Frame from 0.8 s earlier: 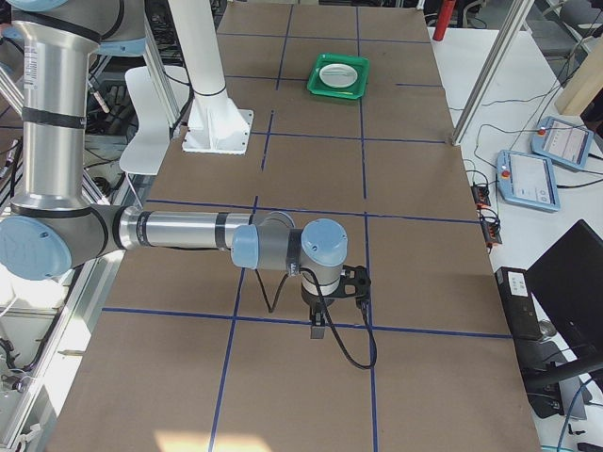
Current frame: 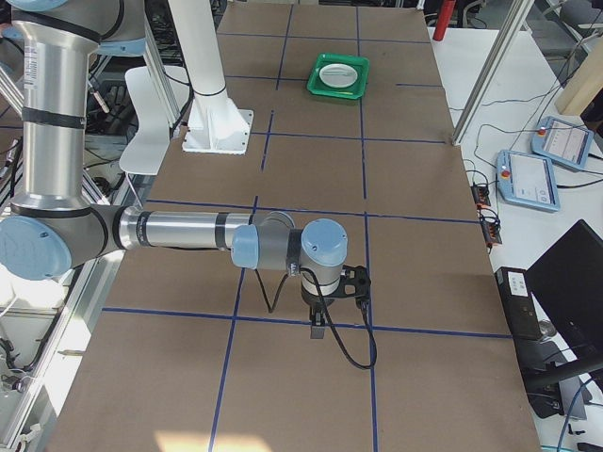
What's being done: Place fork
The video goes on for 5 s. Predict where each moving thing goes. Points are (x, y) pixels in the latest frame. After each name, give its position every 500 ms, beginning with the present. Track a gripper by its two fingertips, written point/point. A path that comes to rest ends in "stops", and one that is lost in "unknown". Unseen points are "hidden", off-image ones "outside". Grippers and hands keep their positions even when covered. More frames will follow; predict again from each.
right gripper: outside outside (346, 34)/(346, 30) (342, 52)/(342, 48) (339, 65)/(339, 61) (336, 71)/(336, 67) (333, 75)/(333, 72) stops

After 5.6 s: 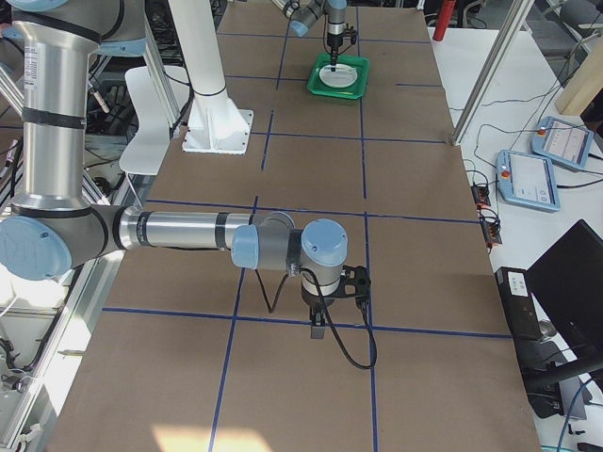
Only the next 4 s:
pale plastic fork: (339, 70) (341, 63) (342, 57) (345, 50) (347, 43) hidden hidden hidden hidden
right gripper: (334, 71)/(334, 70) (335, 64)/(335, 63) (336, 58)/(336, 57) (339, 51)/(339, 50) (342, 44)/(342, 43) outside outside outside outside

